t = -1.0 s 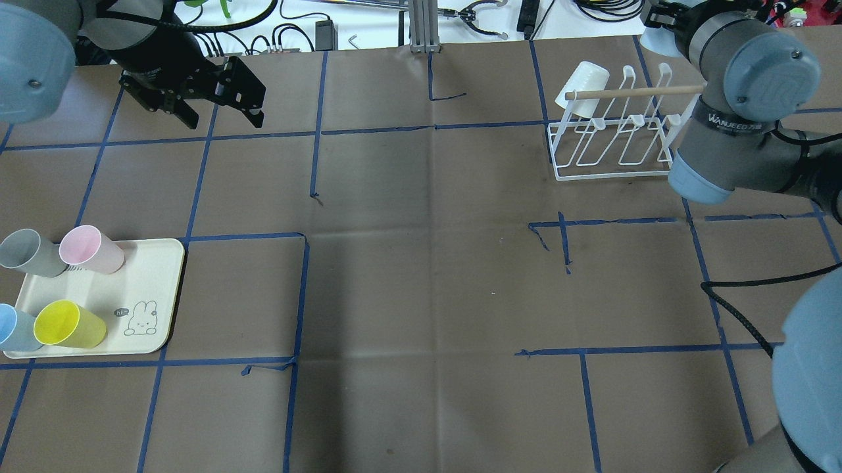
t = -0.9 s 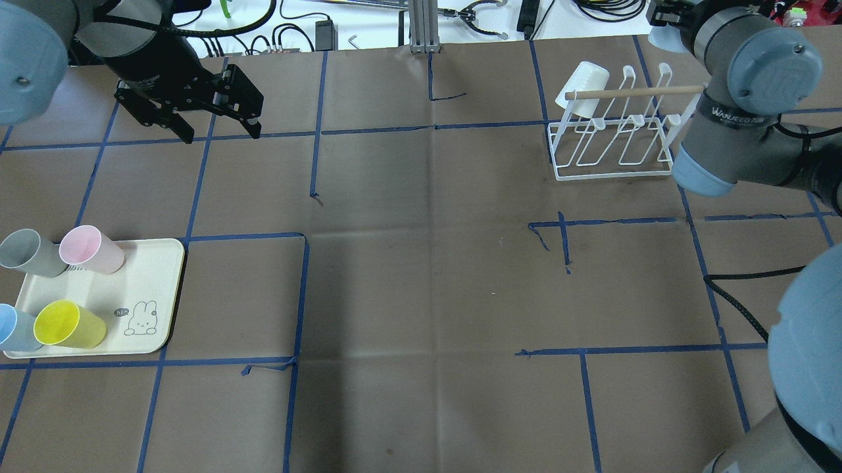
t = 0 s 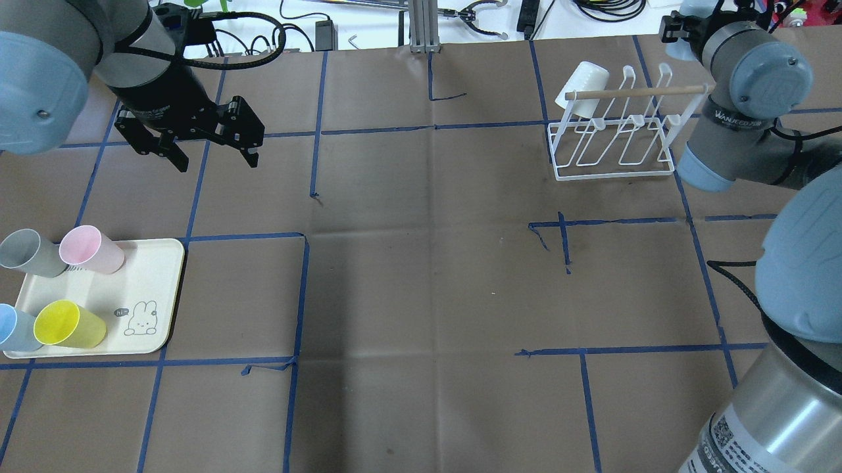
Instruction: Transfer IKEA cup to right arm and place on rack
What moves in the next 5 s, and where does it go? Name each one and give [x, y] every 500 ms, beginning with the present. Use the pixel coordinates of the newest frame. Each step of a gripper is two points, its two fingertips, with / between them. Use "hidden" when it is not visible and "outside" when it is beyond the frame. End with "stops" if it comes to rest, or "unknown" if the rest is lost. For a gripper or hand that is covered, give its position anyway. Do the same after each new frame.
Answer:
light blue cup: [685, 35] [682, 41] [673, 51] [661, 68] [653, 84] [653, 87] [653, 87] [653, 87] hidden hidden hidden
robot's right gripper: [675, 15]/[715, 15] [668, 29]/[707, 29] [658, 39]/[697, 39] [654, 43]/[693, 43] [649, 41]/[701, 41] [632, 42]/[685, 41] [598, 53]/[653, 51] [565, 83]/[622, 85] [560, 139]/[624, 143] [571, 171]/[641, 175] [575, 168]/[646, 172]

